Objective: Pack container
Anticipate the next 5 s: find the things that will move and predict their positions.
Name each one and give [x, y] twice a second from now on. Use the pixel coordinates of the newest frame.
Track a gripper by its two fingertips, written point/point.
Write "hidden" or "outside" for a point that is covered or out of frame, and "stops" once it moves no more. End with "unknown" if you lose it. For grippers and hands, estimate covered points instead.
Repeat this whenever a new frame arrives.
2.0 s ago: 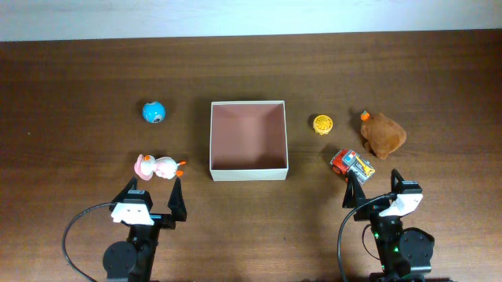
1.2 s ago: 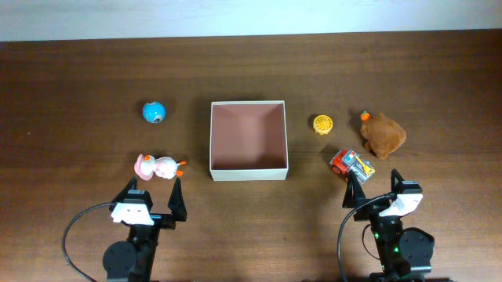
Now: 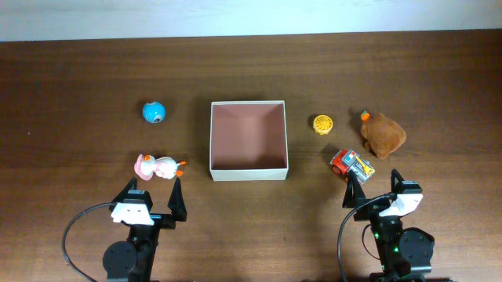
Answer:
robot's right gripper: [353, 172]/[390, 172] [348, 175]/[387, 171] [355, 120]/[399, 116] [342, 145]/[378, 137] [333, 162]/[365, 154] [335, 167]/[365, 158] [337, 169]/[367, 161] [336, 166]/[367, 172] [334, 156]/[362, 173] [332, 152]/[366, 161] [327, 180]/[359, 181]

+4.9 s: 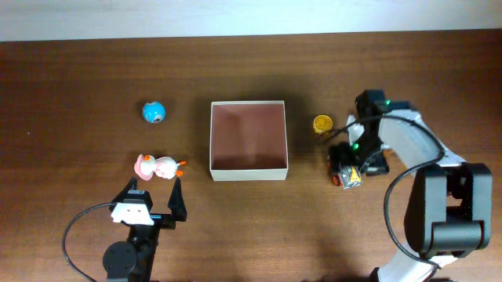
red toy fire truck: [344, 169] [344, 169] [347, 170] [348, 173] [348, 175] [348, 175] [348, 175] [336, 165] [316, 150] [295, 135] [266, 131]
robot's right gripper: [331, 175]/[363, 176] [326, 174]/[357, 173] [334, 172]/[358, 167] [334, 173]/[357, 170] [335, 162]/[359, 159] [335, 177]/[358, 174] [333, 179]/[354, 176] [335, 177]/[352, 175] [331, 163]/[348, 162] [287, 135]/[301, 131] [226, 125]/[242, 118]

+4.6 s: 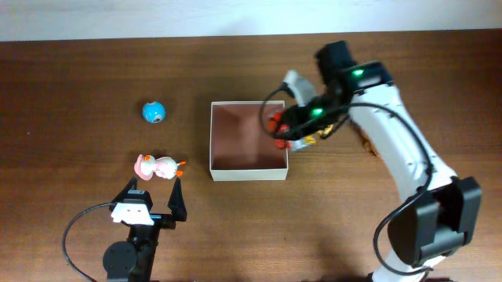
red toy fire truck: [291, 132] [260, 131] [228, 130] [228, 128] [229, 128] [229, 130] [227, 132] [225, 135] stops
robot's right gripper: [270, 135]/[284, 129] [223, 124]/[240, 118] [216, 131]/[234, 130] [218, 125]/[236, 125] [219, 127]/[237, 126] [221, 131]/[239, 131] [217, 132]/[237, 132] [213, 135]/[239, 133] [224, 123]/[242, 121] [229, 149]/[237, 147] [225, 154]/[234, 152]

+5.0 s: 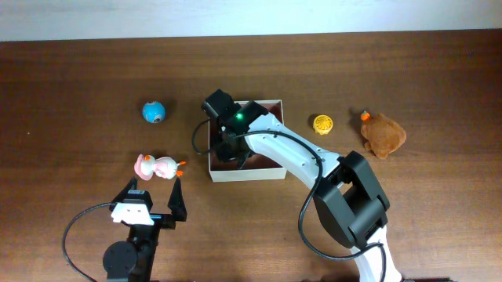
red toy fire truck: [226, 139] [226, 136] [225, 133] [225, 130] stops
robot's right gripper: [225, 154]/[234, 152] [228, 146]/[236, 144] [237, 149]/[245, 146] [246, 124]/[254, 122] [236, 125]/[244, 123] [234, 130]/[245, 127] [246, 101]/[263, 98] [335, 91]/[357, 94] [334, 116]/[355, 118] [374, 117]/[398, 124] [378, 128]/[402, 134]

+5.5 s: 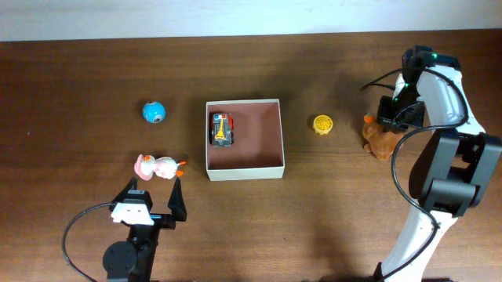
brown plush animal: [383, 137] [380, 125] [307, 92] [258, 103] [254, 128] [263, 129] stops
white box with pink interior: [245, 139] [245, 139] [245, 139] [245, 139] [245, 139] [248, 139] [255, 138] stops
robot's right gripper: [387, 132]/[387, 132] [384, 116]/[385, 117] [305, 87]/[307, 87] [261, 98]/[263, 98] [256, 126]/[258, 126] [265, 123]/[267, 123] [261, 122]/[279, 124] [253, 115]/[272, 115] [315, 97]/[335, 99] [317, 118]/[335, 120] [316, 123]/[333, 123]

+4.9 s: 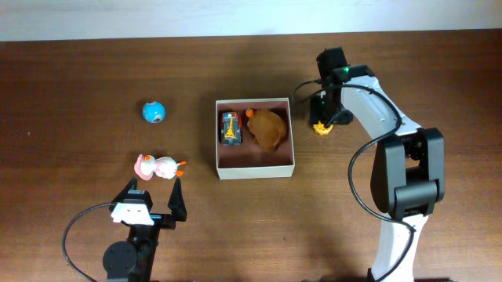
yellow round toy: [322, 124] [322, 124] [323, 124] [327, 116] [305, 116] [276, 118] [248, 121] [248, 119] [247, 121] [244, 121] [241, 118]
robot's right gripper: [316, 121]/[333, 121] [315, 125]/[332, 126] [317, 125]/[329, 125] [321, 122]/[334, 122] [292, 96]/[305, 96] [240, 116]/[252, 112] [237, 122]/[249, 118] [238, 118]/[252, 114] [232, 117]/[256, 109] [236, 123]/[244, 120] [240, 124]/[241, 124]

